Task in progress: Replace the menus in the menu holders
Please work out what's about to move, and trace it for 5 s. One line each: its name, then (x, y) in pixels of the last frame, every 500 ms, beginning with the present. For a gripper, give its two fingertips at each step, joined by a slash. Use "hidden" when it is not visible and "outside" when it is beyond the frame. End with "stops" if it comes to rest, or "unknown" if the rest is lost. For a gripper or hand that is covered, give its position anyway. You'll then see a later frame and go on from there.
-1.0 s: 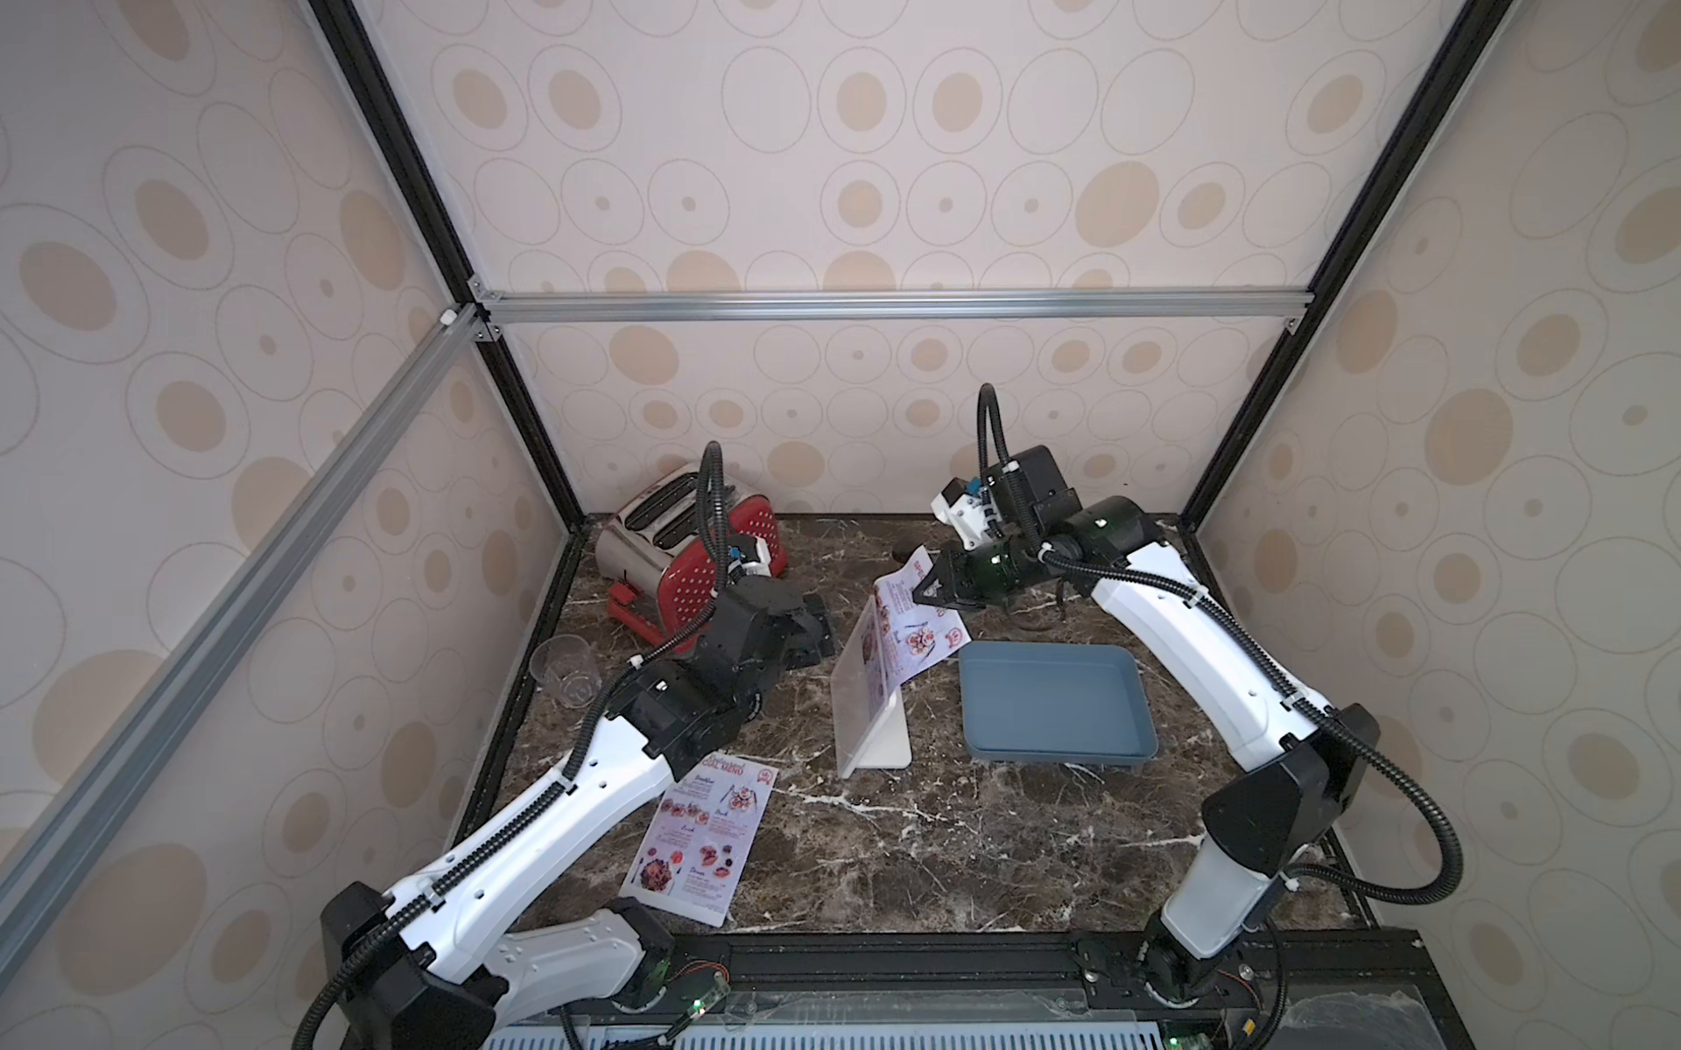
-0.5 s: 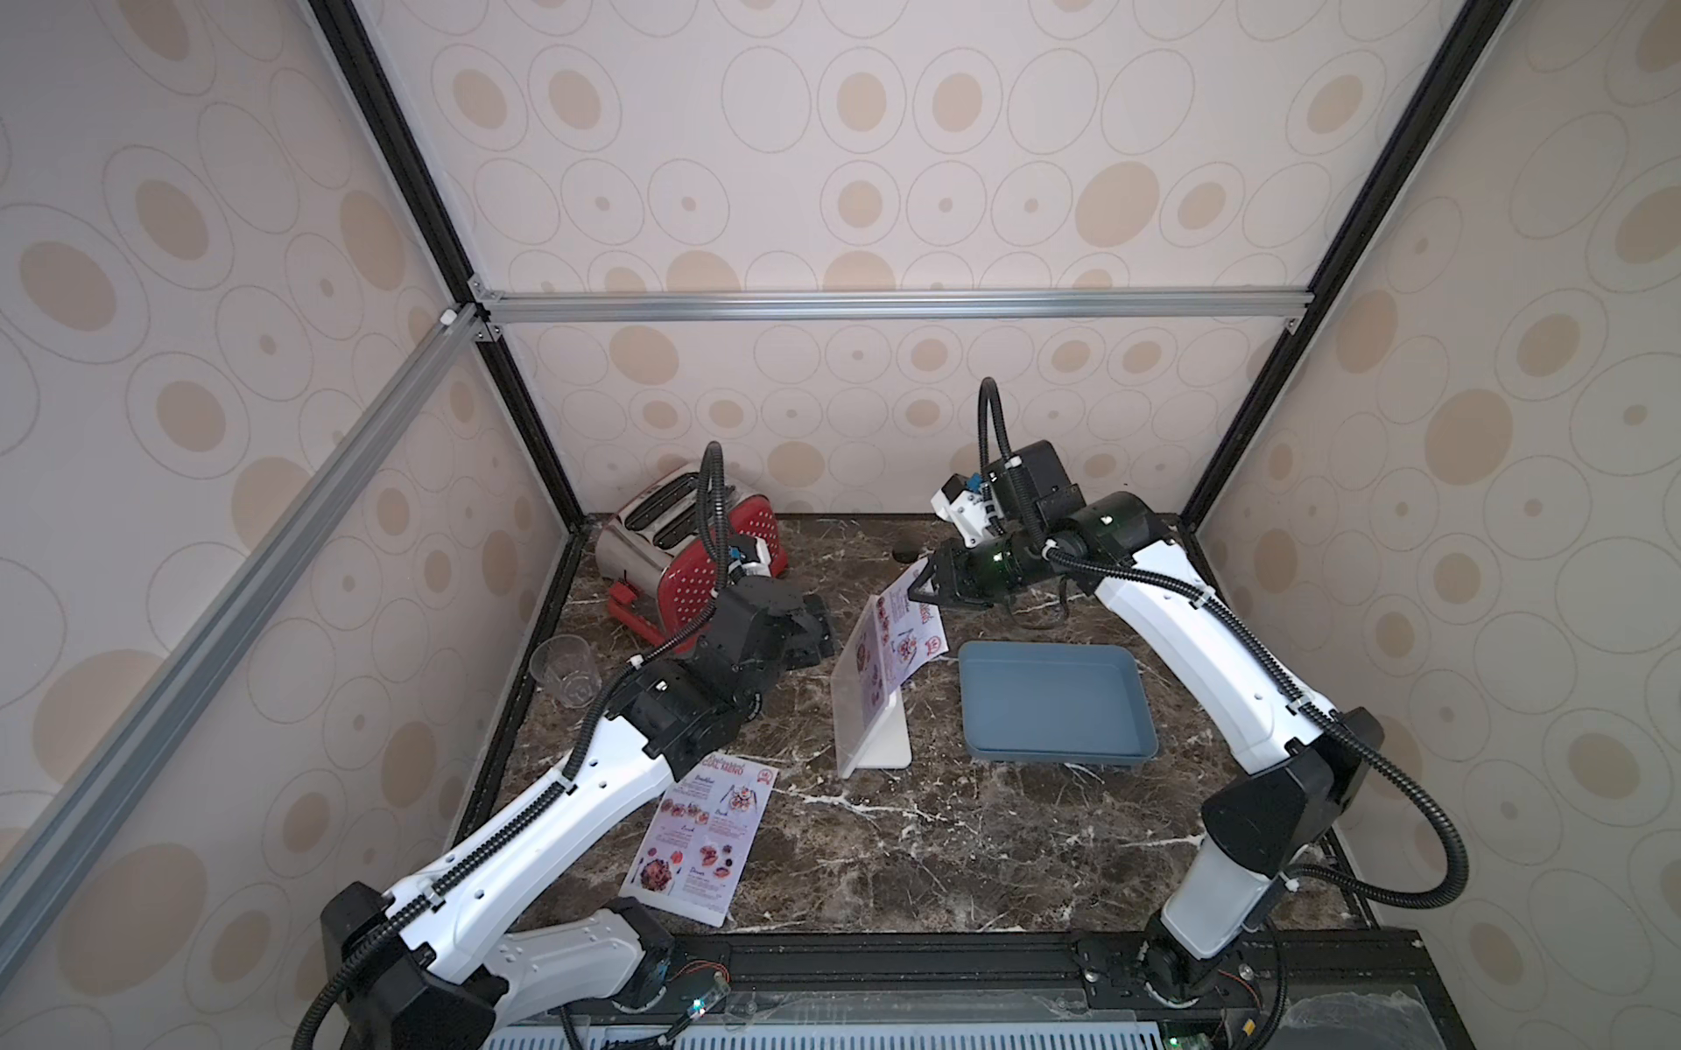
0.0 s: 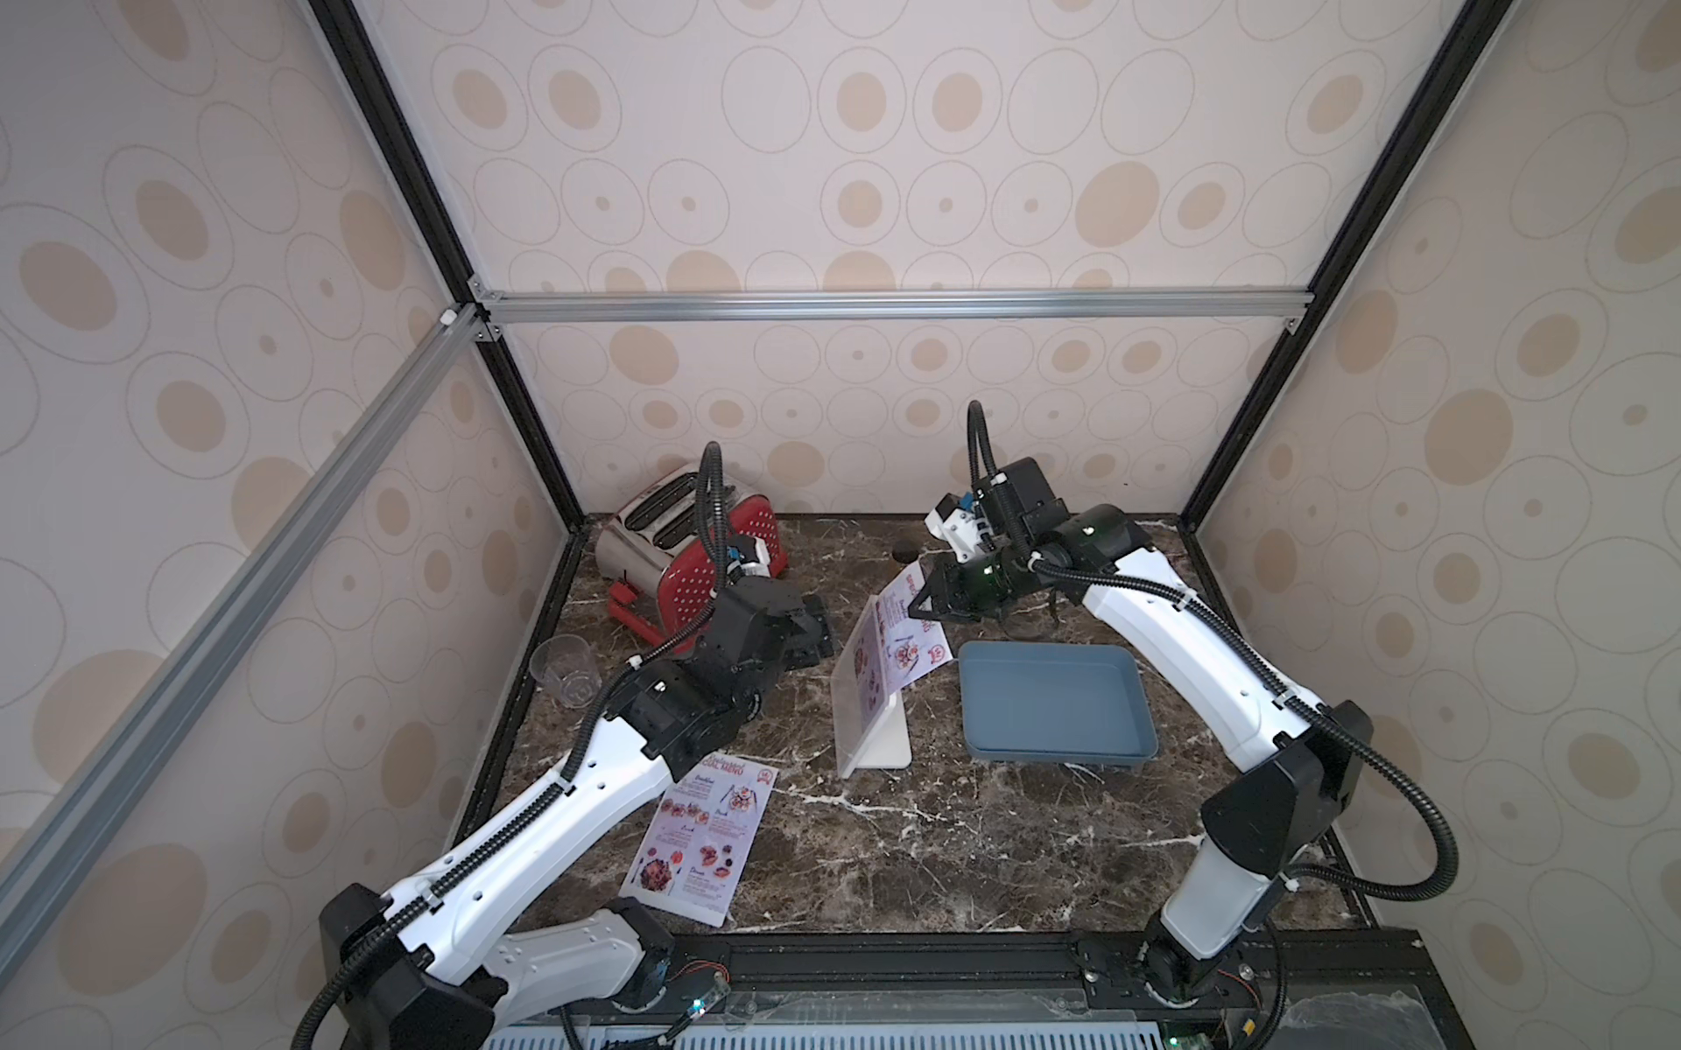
printed menu sheet: (898, 635) (883, 651) (880, 655) (878, 658) (873, 666) (869, 672) (868, 673) (864, 677) stops
robot's right gripper: (910, 612)/(911, 613) (890, 625)/(891, 626) (908, 601)/(924, 605) (908, 615)/(910, 615) (897, 626)/(897, 626) (889, 629)/(897, 631) (894, 633)/(894, 633) (888, 645)/(888, 645) (878, 653)/(883, 654) (880, 659)/(908, 659) (863, 710)/(886, 706)

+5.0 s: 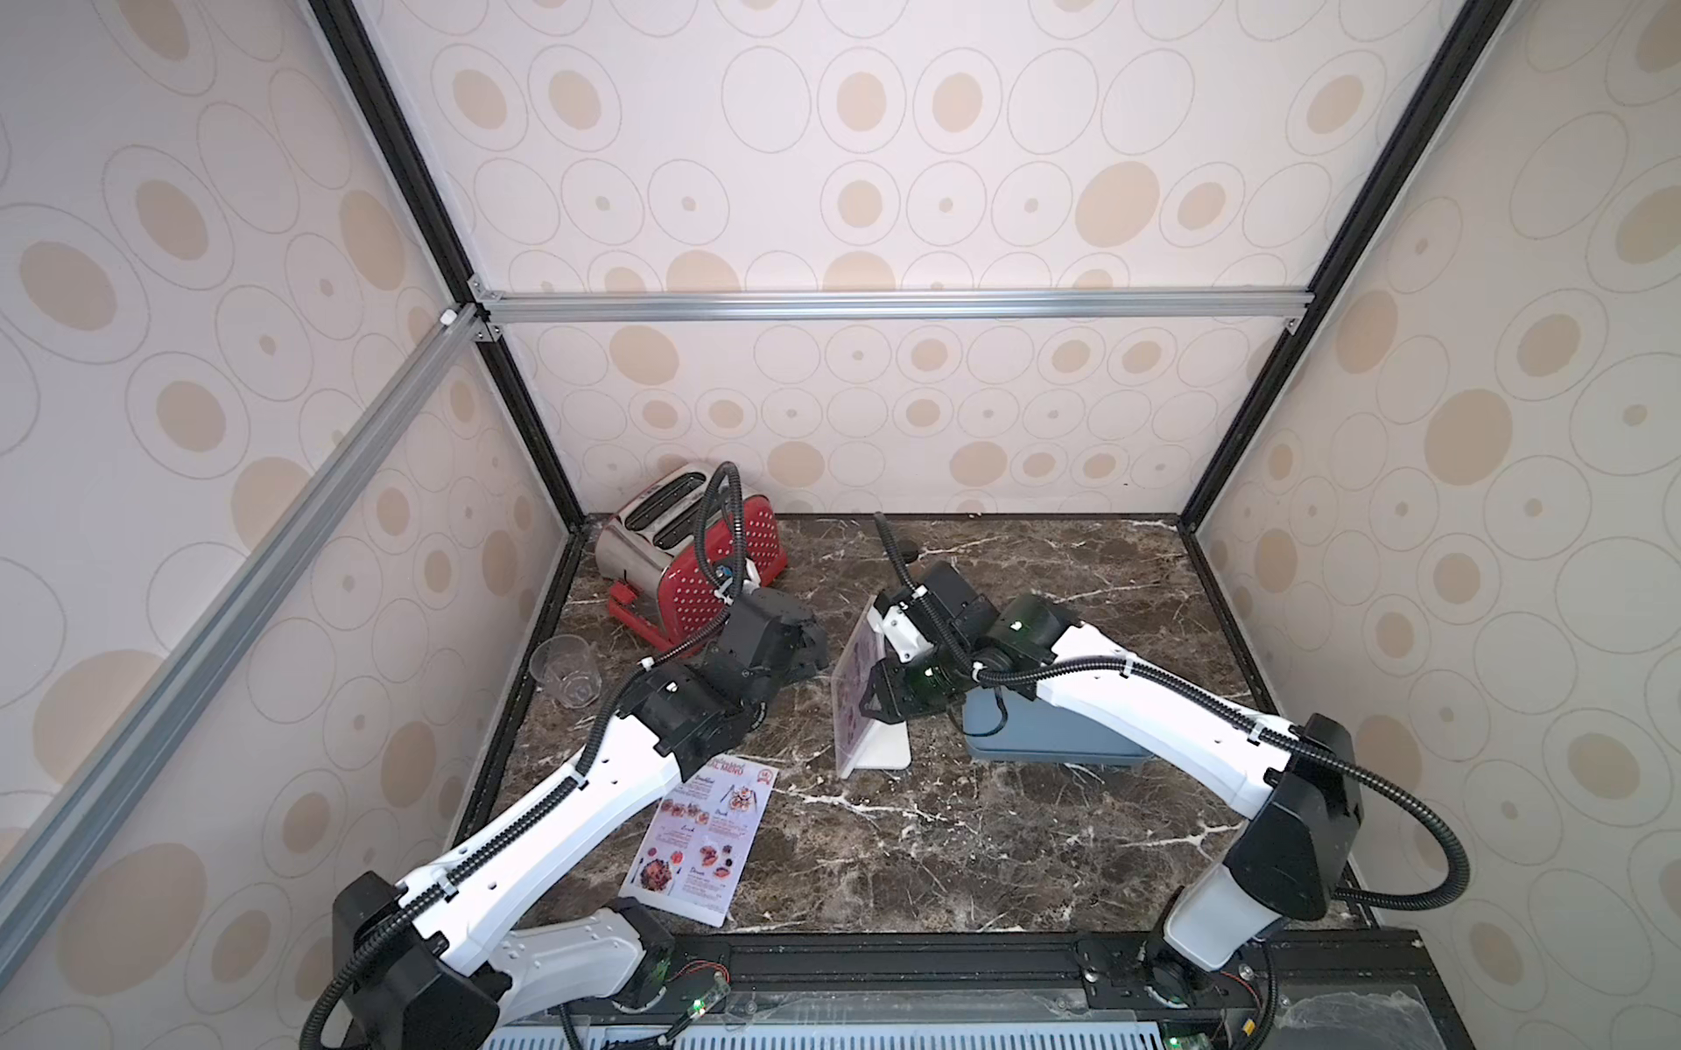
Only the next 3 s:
printed menu sheet: (856, 685) (862, 692) (864, 710) (848, 733) stops
white menu holder: (867, 693) (863, 697) (857, 708) (843, 731) stops
robot's left gripper: (755, 643)/(810, 621) (746, 648)/(801, 626) (724, 657)/(779, 634) (716, 660)/(771, 636) (668, 659)/(732, 627) (605, 698)/(674, 679) (621, 676)/(686, 667)
robot's right gripper: (864, 708)/(886, 704) (888, 690)/(893, 688) (900, 689)/(901, 685) (891, 707)/(892, 689) (934, 692)/(945, 651) (1079, 719)/(1130, 717) (1067, 669)/(1119, 669)

